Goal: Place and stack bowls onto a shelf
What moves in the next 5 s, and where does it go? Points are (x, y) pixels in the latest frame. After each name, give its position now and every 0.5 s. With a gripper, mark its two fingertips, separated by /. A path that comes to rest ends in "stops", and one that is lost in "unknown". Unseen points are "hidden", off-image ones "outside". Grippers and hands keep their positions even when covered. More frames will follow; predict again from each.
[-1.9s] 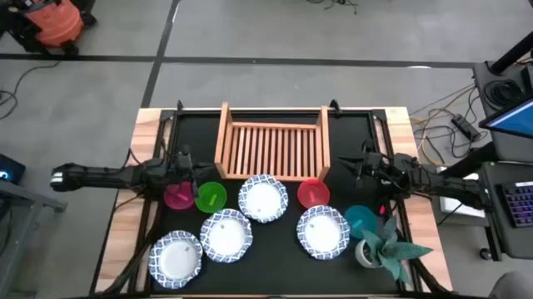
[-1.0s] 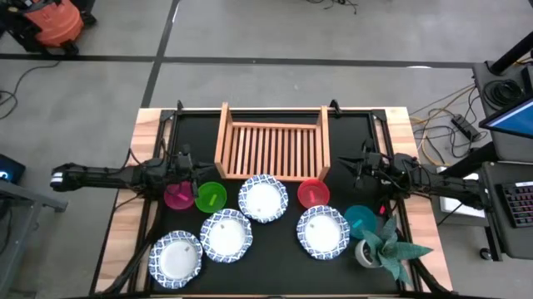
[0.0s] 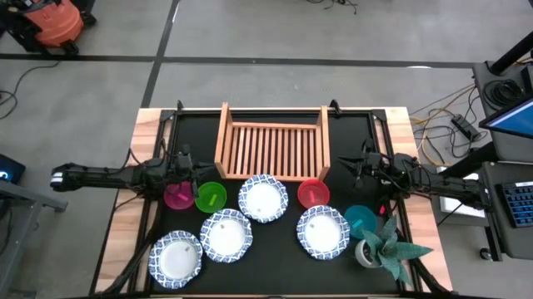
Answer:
left gripper: (215, 164)/(215, 167) (215, 164)/(215, 167) (215, 164)/(215, 167) (215, 164)/(215, 167) (215, 164)/(215, 167) (215, 164)/(215, 167) (213, 159)/(213, 162) (205, 149)/(206, 152) (193, 143)/(193, 145) (187, 147)/(187, 149) (192, 150)/(192, 152)
right gripper: (336, 157)/(336, 159) (336, 157)/(336, 159) (336, 157)/(336, 159) (336, 157)/(336, 159) (336, 157)/(336, 159) (336, 157)/(336, 159) (339, 154)/(339, 156) (347, 147)/(347, 149) (345, 139)/(345, 141) (301, 138)/(302, 141) (281, 154)/(281, 159)

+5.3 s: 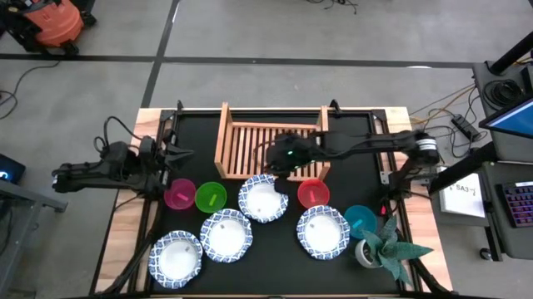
blue-patterned white paper bowl: (263, 199) (263, 199) (263, 199) (262, 198) (261, 193) (257, 171) (253, 152) (252, 148) stops
right gripper: (268, 164)/(269, 170) (264, 167)/(264, 177) (260, 170)/(259, 183) (260, 173)/(261, 181) (262, 170)/(262, 173) (265, 147)/(263, 150) (266, 133)/(265, 135) (268, 129)/(264, 135) (271, 128)/(265, 139) (279, 166)/(284, 178) (290, 188)/(302, 194)

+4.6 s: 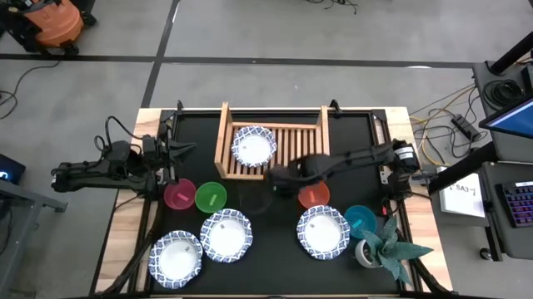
red plastic bowl: (313, 194) (313, 194) (311, 194) (300, 168) (295, 143) stops
left gripper: (197, 144)/(197, 146) (197, 144)/(197, 146) (199, 144)/(199, 146) (199, 144)/(199, 146) (199, 144)/(199, 146) (199, 144)/(199, 146) (199, 144)/(199, 146) (208, 148)/(208, 151) (229, 175)/(229, 178) (229, 219)/(228, 229) (229, 243)/(229, 258)
right gripper: (281, 175)/(289, 187) (292, 191)/(306, 196) (296, 194)/(299, 195) (287, 172)/(290, 173) (282, 149)/(285, 151) (282, 147)/(287, 149) (279, 147)/(290, 151) (287, 166)/(297, 176) (308, 192)/(314, 206) (326, 196)/(328, 209) (331, 195)/(331, 204)

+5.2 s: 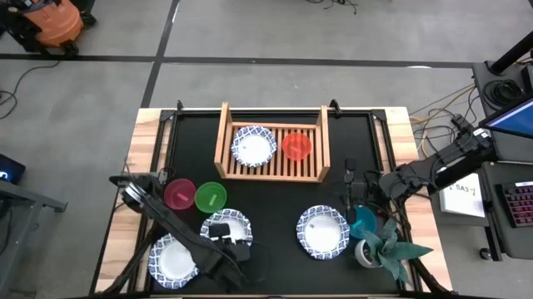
blue-patterned white paper bowl: (226, 236) (226, 235) (227, 234) (250, 216) (265, 180) (256, 148) (253, 144) stops
left gripper: (231, 247)/(232, 263) (228, 252)/(231, 264) (230, 256)/(231, 259) (244, 236)/(245, 239) (258, 200)/(259, 203) (257, 166)/(257, 169) (254, 158)/(254, 165) (255, 154)/(255, 167) (238, 162)/(237, 178) (217, 187)/(212, 202) (213, 201)/(207, 212)
right gripper: (329, 194)/(330, 203) (322, 195)/(323, 202) (321, 195)/(322, 202) (321, 192)/(322, 199) (320, 189)/(321, 196) (319, 188)/(320, 194) (321, 188)/(322, 195) (324, 190)/(325, 196) (328, 194)/(329, 200) (328, 198)/(328, 206) (327, 201)/(328, 208)

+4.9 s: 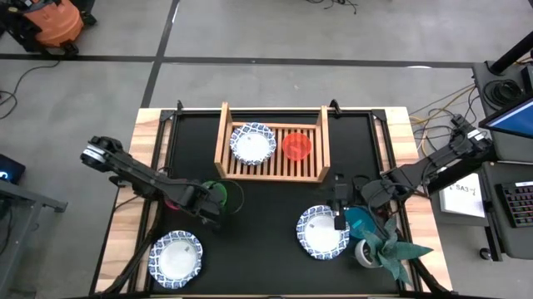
green plastic bowl: (211, 197) (212, 197) (219, 201) (270, 189) (290, 154) (293, 140) (295, 141) (297, 145) stops
left gripper: (213, 199)/(206, 212) (214, 207)/(211, 212) (220, 211)/(218, 214) (259, 198)/(258, 201) (278, 161)/(276, 163) (282, 146)/(280, 149) (284, 146)/(282, 149) (288, 147)/(279, 152) (271, 165)/(261, 174) (247, 213)/(234, 221) (208, 246)/(211, 258)
right gripper: (327, 201)/(328, 208) (327, 201)/(328, 208) (325, 200)/(326, 208) (319, 198)/(317, 209) stops

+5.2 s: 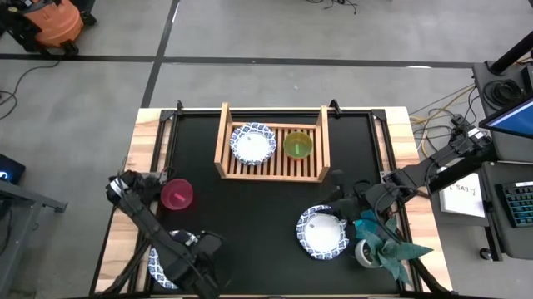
blue-patterned white paper bowl: (176, 259) (176, 259) (178, 260) (182, 261) (237, 223) (254, 167) (255, 143) stops
left gripper: (192, 260)/(202, 273) (191, 264)/(200, 274) (196, 269)/(200, 274) (200, 273)/(202, 277) (232, 247)/(234, 250) (250, 190)/(251, 193) (255, 162)/(256, 167) (254, 160)/(254, 166) (252, 158)/(253, 166) (245, 154)/(245, 168) (240, 197)/(236, 213)

